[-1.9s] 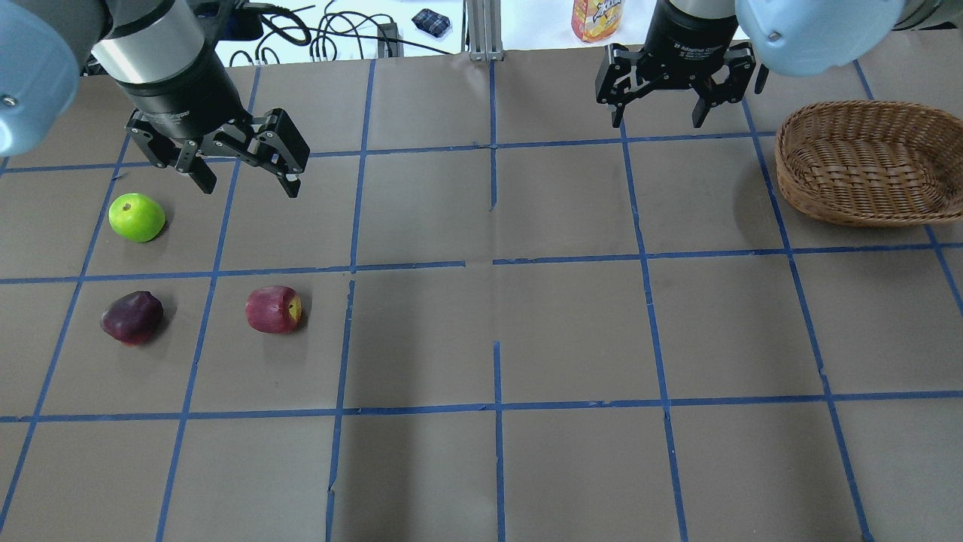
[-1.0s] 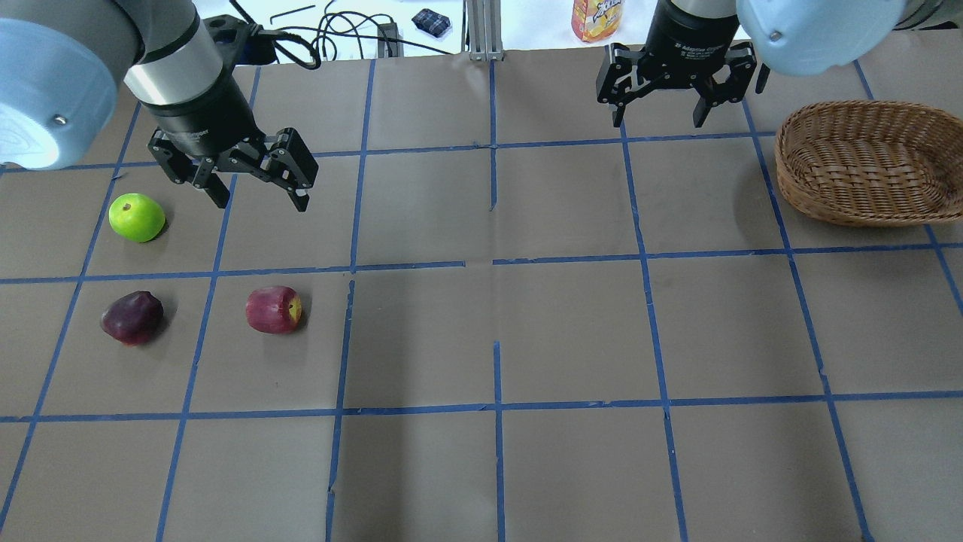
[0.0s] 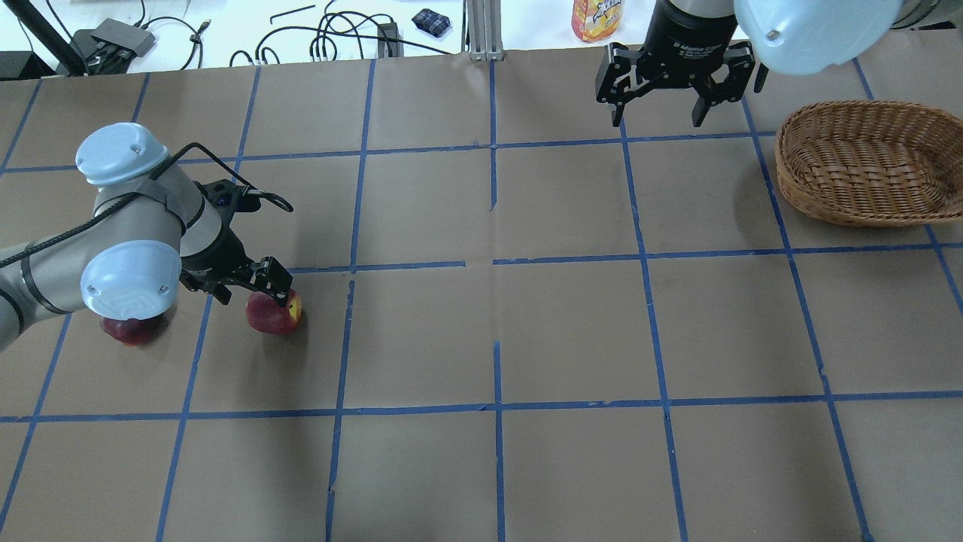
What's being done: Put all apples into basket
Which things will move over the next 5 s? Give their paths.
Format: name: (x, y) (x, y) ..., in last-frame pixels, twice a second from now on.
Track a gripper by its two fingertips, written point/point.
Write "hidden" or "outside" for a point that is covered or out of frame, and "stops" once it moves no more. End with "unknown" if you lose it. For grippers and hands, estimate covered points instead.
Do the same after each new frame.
red apple: (274, 310) (275, 312) (338, 297) (408, 281) (453, 281) (498, 281) (533, 282) stops
robot's left gripper: (232, 300)/(284, 302) (258, 302)/(305, 297) (276, 294)/(314, 292) (388, 270)/(428, 267) (486, 279)/(527, 273) (503, 273)/(553, 268) (432, 241)/(487, 234) (282, 213)/(337, 224) (147, 223)/(195, 244) (108, 270)/(142, 293) (118, 308)/(151, 327)
robot's right gripper: (618, 122)/(691, 122) (617, 122)/(691, 123) (617, 123)/(691, 124) (617, 123)/(691, 124) (618, 124)/(691, 125) (618, 124)/(691, 125) (617, 125)/(690, 125) (618, 128)/(691, 129) (601, 151)/(668, 151) (527, 197)/(586, 195) (502, 245)/(555, 236)

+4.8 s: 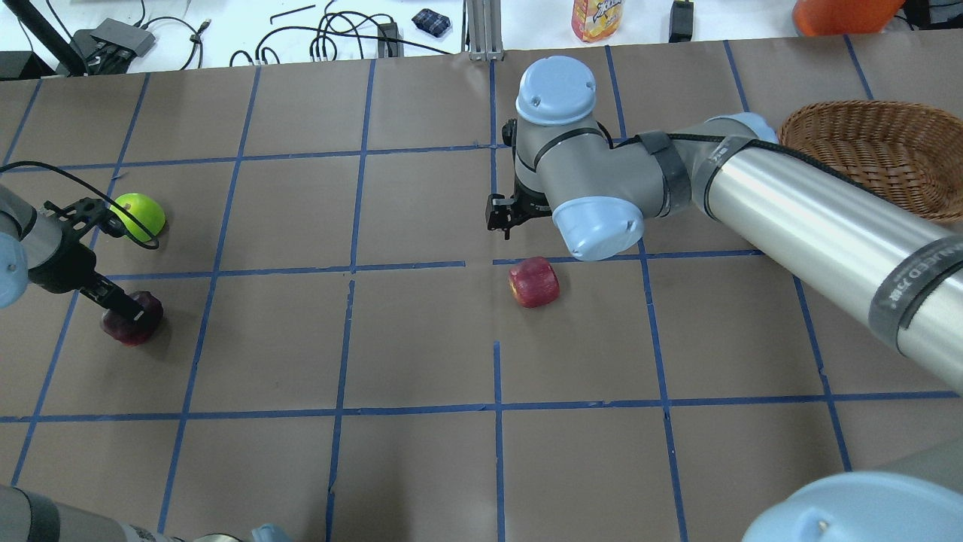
red apple: (533, 282) (533, 282) (534, 280) (550, 261) (681, 177) (819, 150) (911, 134) (860, 154) (846, 154) (841, 151) hidden
dark purple apple: (132, 318) (131, 322) (144, 297) (232, 260) (358, 238) (484, 224) (545, 246) (560, 255) stops
robot's left gripper: (115, 299)/(148, 320) (121, 311)/(153, 329) (136, 287)/(167, 302) (223, 250)/(259, 260) (337, 233)/(378, 235) (470, 217)/(514, 212) (523, 243)/(566, 237) (522, 255)/(576, 250) (375, 208)/(433, 219) (183, 173)/(238, 195) (127, 184)/(166, 207)
robot's right gripper: (510, 235)/(564, 229) (499, 266)/(551, 251) (506, 296)/(556, 281) (528, 268)/(566, 260) (654, 181)/(696, 182) (794, 145)/(837, 144) (883, 138)/(924, 134) (884, 131)/(938, 126) (781, 120)/(835, 112) (613, 151)/(669, 142) (525, 204)/(580, 199)

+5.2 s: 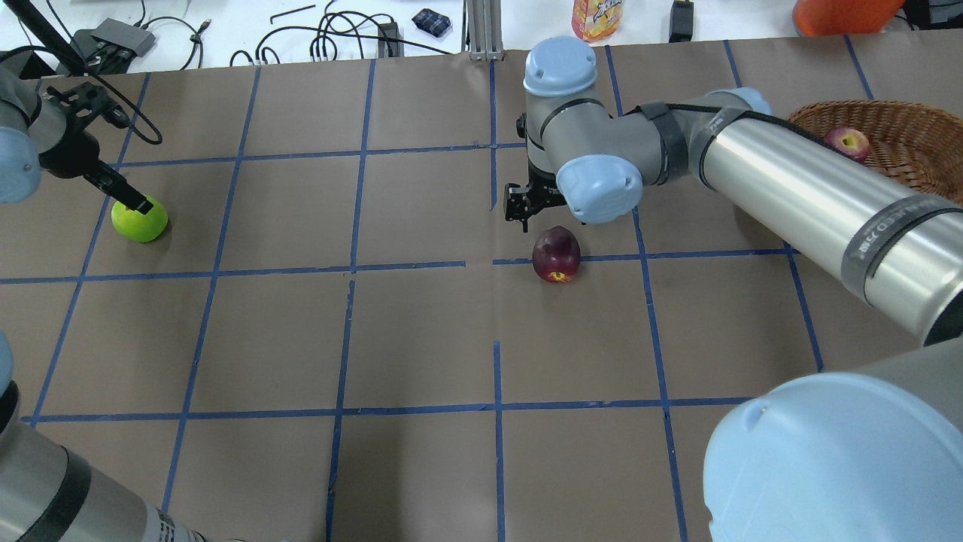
dark purple apple: (557, 254) (557, 253) (569, 238) (679, 158) (824, 122) (899, 144) (888, 154) (889, 146) stops
green apple: (138, 217) (140, 216) (143, 208) (210, 174) (365, 199) (481, 261) (523, 304) (530, 319) stops
robot's left gripper: (113, 183)/(148, 209) (115, 201)/(144, 226) (123, 203)/(151, 223) (193, 170)/(228, 181) (346, 198)/(392, 197) (457, 265)/(505, 257) (500, 305)/(554, 296) (428, 223)/(487, 224) (294, 165)/(355, 175) (234, 161)/(304, 172) (230, 176)/(299, 183)
robot's right gripper: (527, 228)/(580, 221) (525, 256)/(576, 250) (541, 241)/(582, 235) (650, 156)/(695, 152) (795, 115)/(839, 107) (879, 136)/(922, 133) (868, 141)/(919, 139) (771, 141)/(821, 137) (608, 205)/(666, 207) (512, 274)/(567, 281) (509, 296)/(563, 303)

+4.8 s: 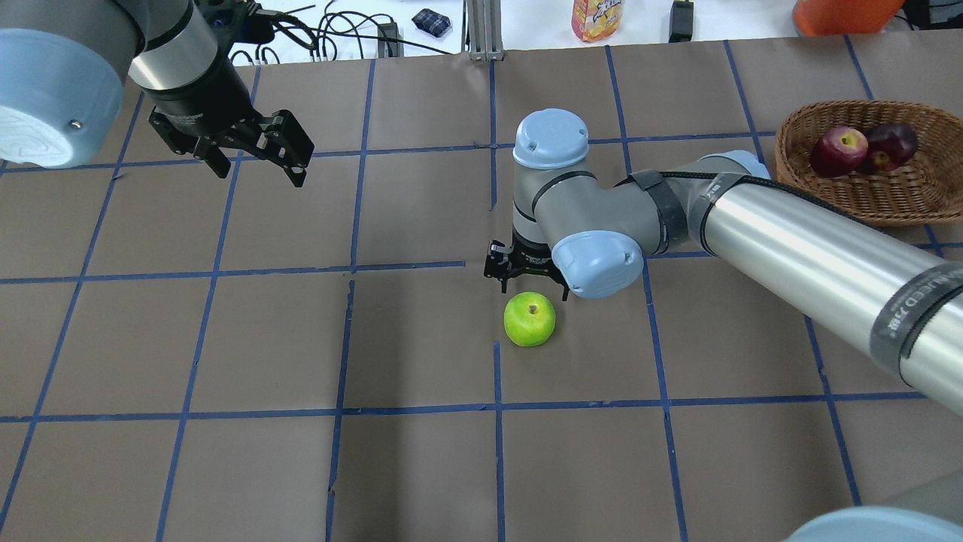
green apple: (530, 319) (530, 319) (534, 316) (548, 293) (606, 246) (739, 174) (909, 125) (928, 157) (931, 177) stops
robot's right gripper: (508, 290)/(563, 297) (508, 302)/(561, 309) (509, 314)/(559, 321) (522, 289)/(569, 293) (571, 245)/(618, 248) (706, 174)/(753, 169) (870, 128)/(911, 116) (930, 148)/outside (924, 130)/outside (844, 84)/(901, 70) (718, 76)/(793, 68)

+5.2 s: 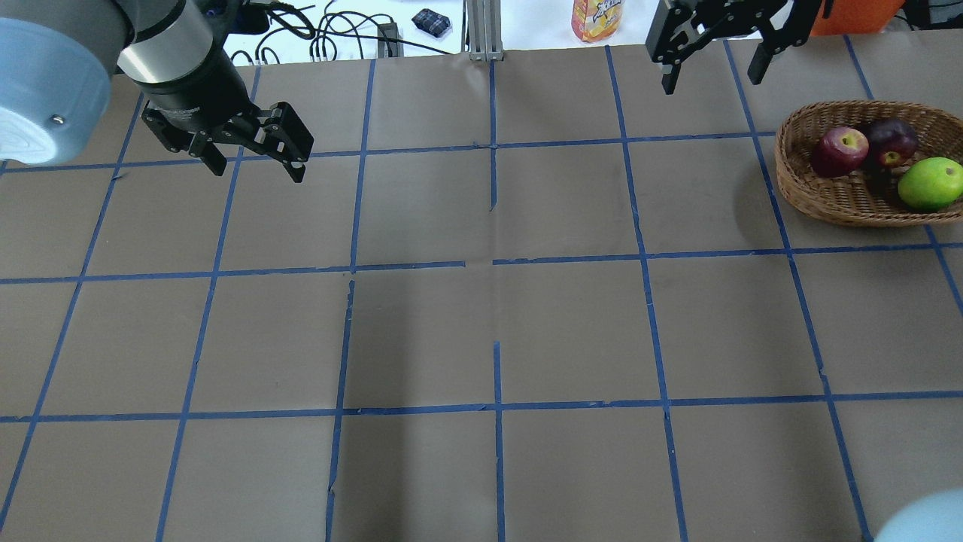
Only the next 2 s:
robot's right gripper: (673, 90)/(752, 81) (644, 134)/(724, 124) stops

